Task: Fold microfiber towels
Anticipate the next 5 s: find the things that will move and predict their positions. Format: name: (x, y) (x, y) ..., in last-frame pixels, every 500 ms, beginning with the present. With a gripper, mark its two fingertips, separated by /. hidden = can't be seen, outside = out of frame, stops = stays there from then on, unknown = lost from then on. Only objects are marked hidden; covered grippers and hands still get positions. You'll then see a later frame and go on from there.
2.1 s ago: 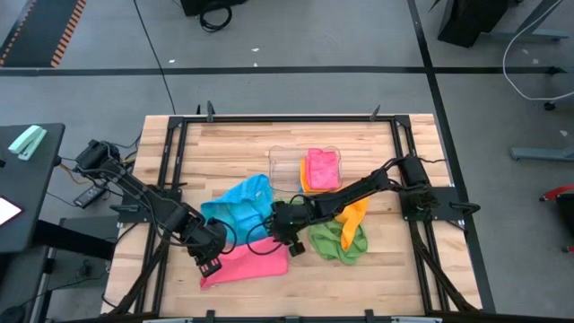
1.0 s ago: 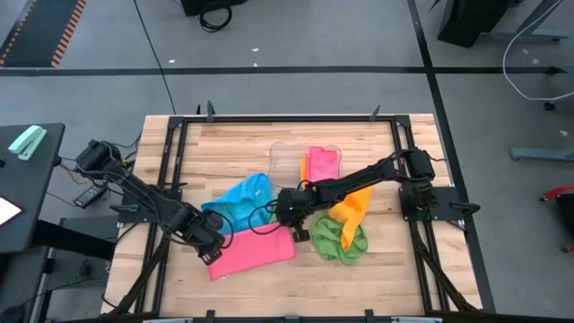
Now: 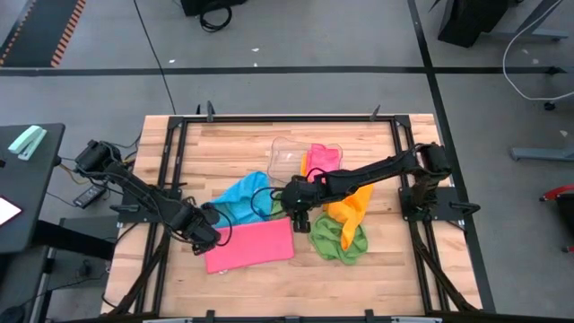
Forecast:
pink towel with white tag: (248, 245) (248, 245) (248, 245) (248, 245) (248, 245) (248, 245) (246, 248) (244, 253) (244, 258) (243, 262) (244, 265)
robot's left gripper: (198, 222)/(202, 233) (213, 248)/(205, 260) (211, 249)/(199, 253) (216, 250)/(205, 253) (216, 252)/(210, 253) (216, 254)/(213, 255) (208, 262)/(208, 262) (208, 266)/(207, 267) (202, 278)/(201, 279) (205, 286)/(203, 287) (220, 279)/(218, 279)
robot's right gripper: (287, 216)/(286, 205) (278, 227)/(279, 215) (269, 226)/(274, 214) (269, 227)/(274, 216) (261, 242)/(265, 231) (254, 252)/(259, 242) (254, 252)/(258, 242) (248, 253)/(252, 242) (246, 259)/(251, 249) (256, 260)/(260, 249) (258, 255)/(263, 244)

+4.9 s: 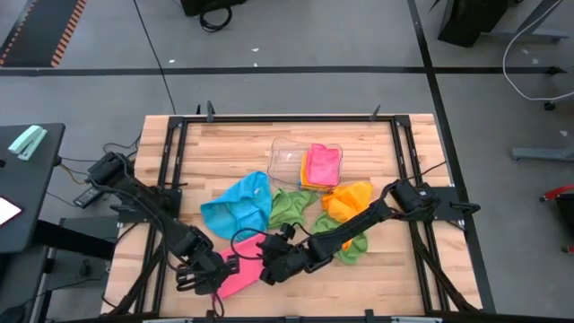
robot's left gripper: (217, 281)/(215, 281) (234, 269)/(233, 269) (241, 267)/(240, 267) (246, 268)/(241, 269) (251, 268)/(238, 271) (235, 272)/(223, 282) (231, 272)/(222, 284) (232, 272)/(226, 281) (229, 276)/(228, 277) (235, 262)/(234, 265) (244, 245)/(243, 246)

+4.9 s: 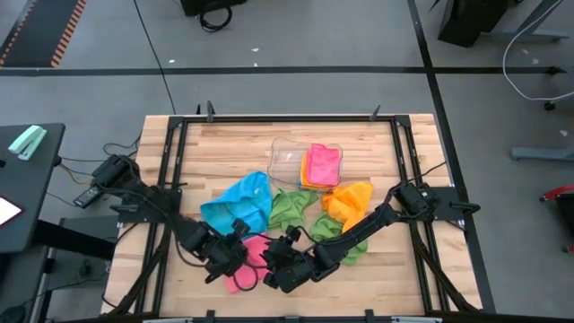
robot's left gripper: (242, 248)/(241, 249) (245, 243)/(240, 251) (242, 254)/(234, 267) (247, 253)/(242, 263) (248, 257)/(241, 266) (252, 255)/(244, 267) (259, 251)/(251, 260) (256, 251)/(250, 258) (252, 253)/(249, 257) (251, 255)/(250, 256) (252, 262)/(252, 262)
robot's right gripper: (260, 254)/(266, 244) (261, 255)/(266, 244) (264, 255)/(269, 244) (259, 266)/(263, 255) (259, 270)/(263, 259) (262, 267)/(266, 255) (283, 263)/(287, 251) stops

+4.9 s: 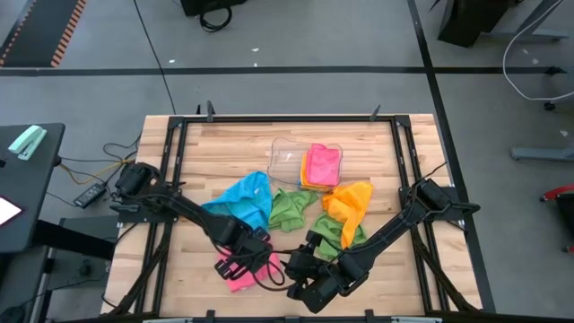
robot's left gripper: (249, 262)/(249, 262) (267, 255)/(266, 255) (269, 248)/(268, 249) (266, 244)/(257, 252) (239, 260)/(230, 270) (243, 260)/(233, 267) (236, 255)/(226, 260) (239, 257)/(230, 262) (236, 263)/(234, 264) (232, 269)/(231, 270) (232, 268)/(231, 268)
robot's right gripper: (281, 260)/(285, 251) (282, 261)/(285, 252) (282, 262)/(285, 252) (283, 263)/(287, 254) (274, 257)/(277, 248) (267, 249)/(271, 240) (267, 251)/(271, 243) (267, 254)/(270, 245) (268, 255)/(271, 246) (260, 252)/(263, 244) (261, 259)/(263, 251)

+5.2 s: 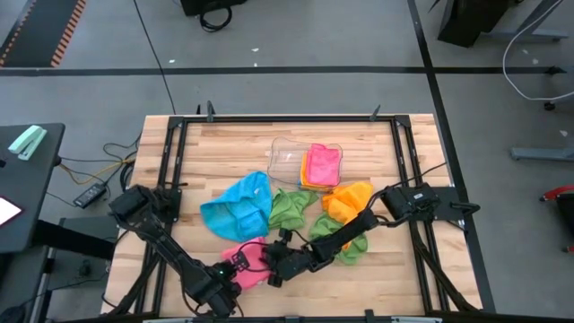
robot's left gripper: (233, 268)/(232, 269) (243, 260)/(242, 261) (238, 269)/(237, 269) (234, 270)/(225, 279) (241, 276)/(231, 285) (246, 281)/(238, 290) (255, 270)/(251, 279) (247, 276)/(245, 286) (231, 265)/(232, 273) (226, 265)/(226, 267) (234, 251)/(233, 256)
robot's right gripper: (262, 260)/(264, 252) (263, 259)/(265, 252) (267, 258)/(268, 251) (270, 257)/(273, 247) (262, 264)/(267, 249) (267, 276)/(268, 260) (266, 282)/(263, 266) (275, 275)/(270, 261) (278, 268)/(271, 256) (283, 258)/(276, 247) (284, 256)/(279, 244)

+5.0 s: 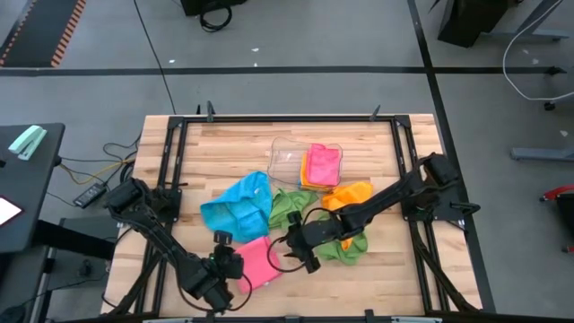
robot's left gripper: (234, 251)/(233, 256) (235, 249)/(227, 259) (243, 269)/(232, 280) (244, 265)/(234, 274) (245, 259)/(238, 265) (245, 261)/(240, 266) (244, 263)/(242, 265) (249, 264)/(249, 264) (248, 264)/(247, 264) stops
robot's right gripper: (284, 256)/(279, 244) (280, 263)/(276, 250) (280, 264)/(276, 251) (280, 265)/(276, 252) (280, 265)/(276, 252) (272, 269)/(268, 257) (272, 258)/(269, 246) (272, 258)/(270, 246) (275, 258)/(273, 246) (269, 261)/(266, 248) (262, 267)/(259, 254)

